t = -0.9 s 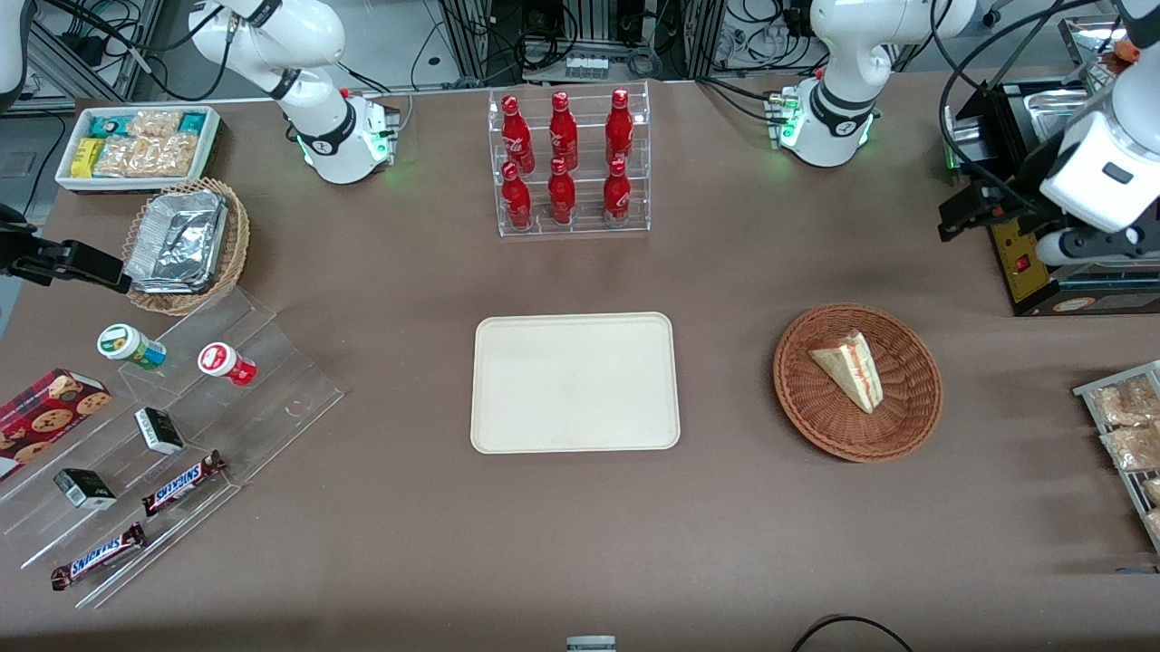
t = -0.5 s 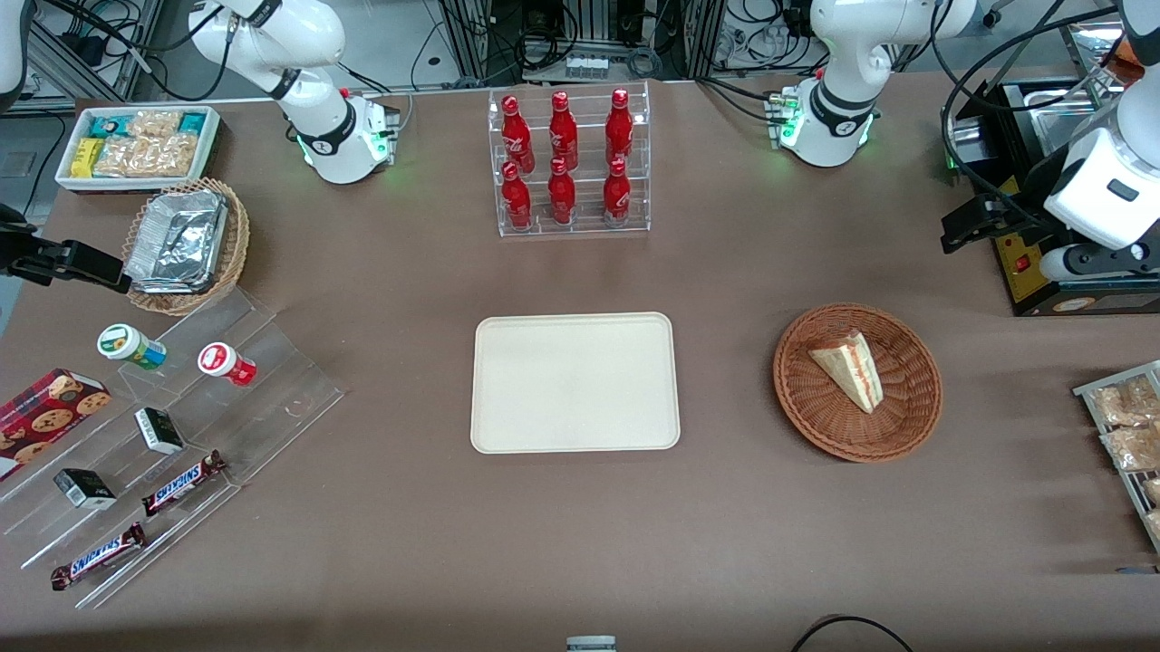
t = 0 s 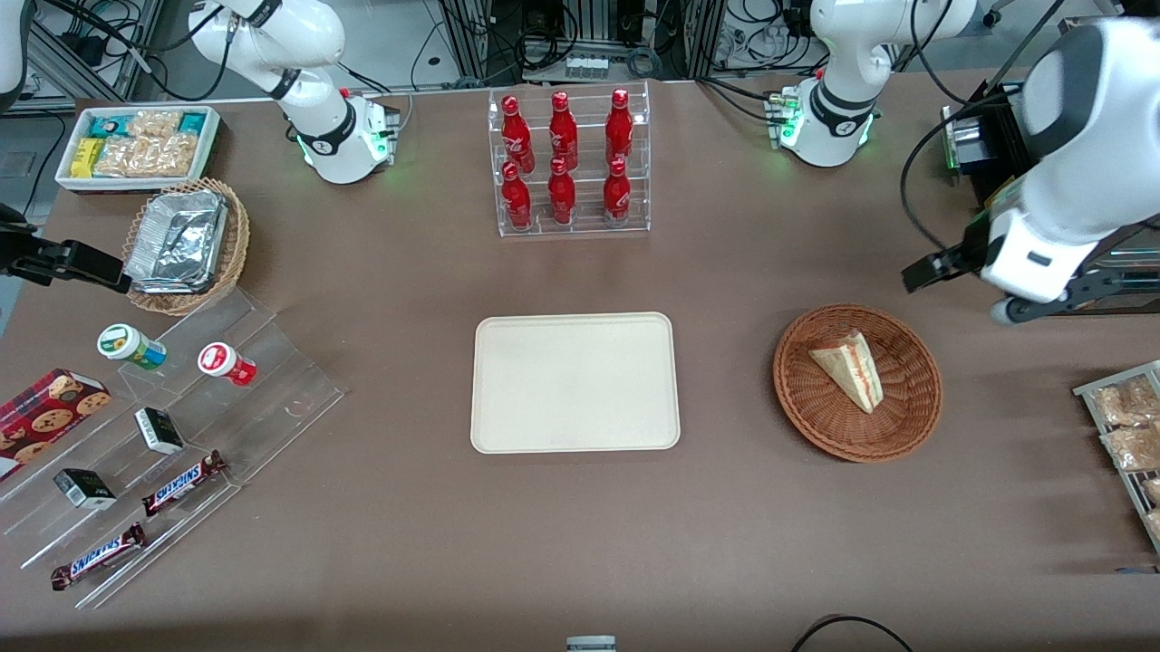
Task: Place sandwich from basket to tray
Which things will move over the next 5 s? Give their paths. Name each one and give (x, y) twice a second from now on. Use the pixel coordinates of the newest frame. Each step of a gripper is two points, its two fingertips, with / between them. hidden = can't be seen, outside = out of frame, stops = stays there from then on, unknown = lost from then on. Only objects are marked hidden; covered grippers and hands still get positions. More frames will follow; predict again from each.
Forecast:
triangular sandwich: (850, 369) (850, 369) (850, 370) (850, 372) (851, 373) (865, 366) (824, 366) (729, 361) (637, 368) (604, 374) (597, 373)
gripper: (911, 284)/(972, 265) (869, 325)/(913, 297) (850, 341)/(892, 315) (834, 358)/(875, 333) (840, 361)/(864, 346) (861, 350)/(871, 344) (827, 342)/(836, 339) (727, 326)/(736, 326) (638, 335)/(646, 335) (602, 350)/(610, 350) (598, 355)/(606, 355)

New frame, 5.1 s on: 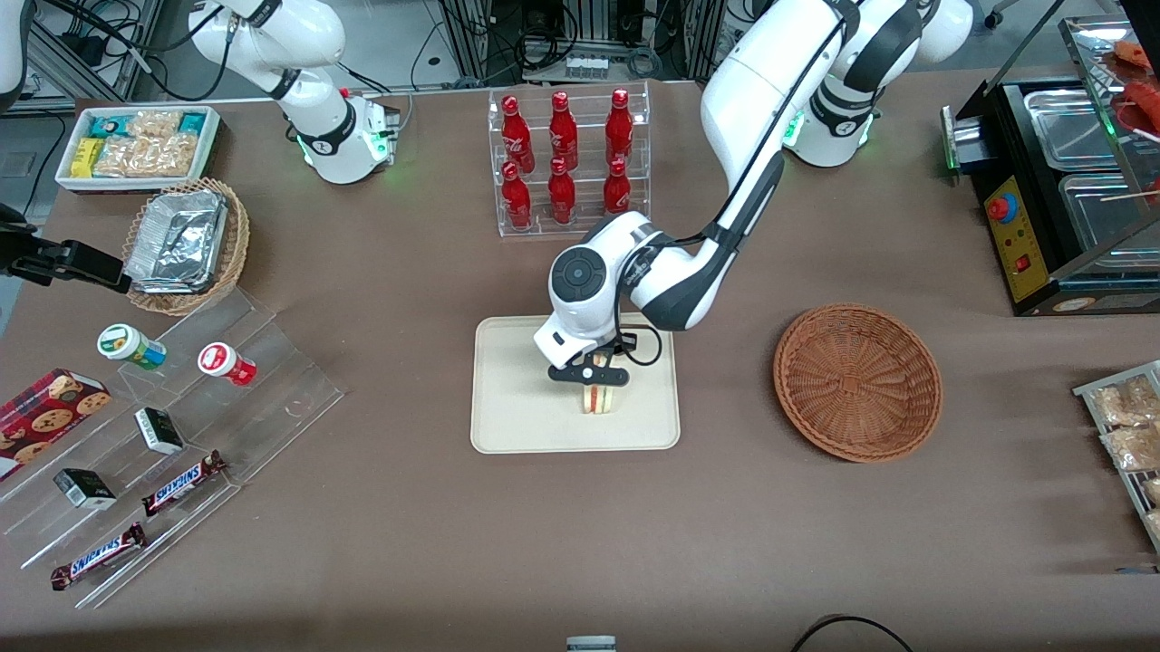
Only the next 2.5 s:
gripper: (598, 355)/(606, 355) (589, 355)/(621, 357) (598, 366)/(649, 365) (685, 382)/(741, 379) (803, 367)/(864, 367) (877, 310)/(943, 305)

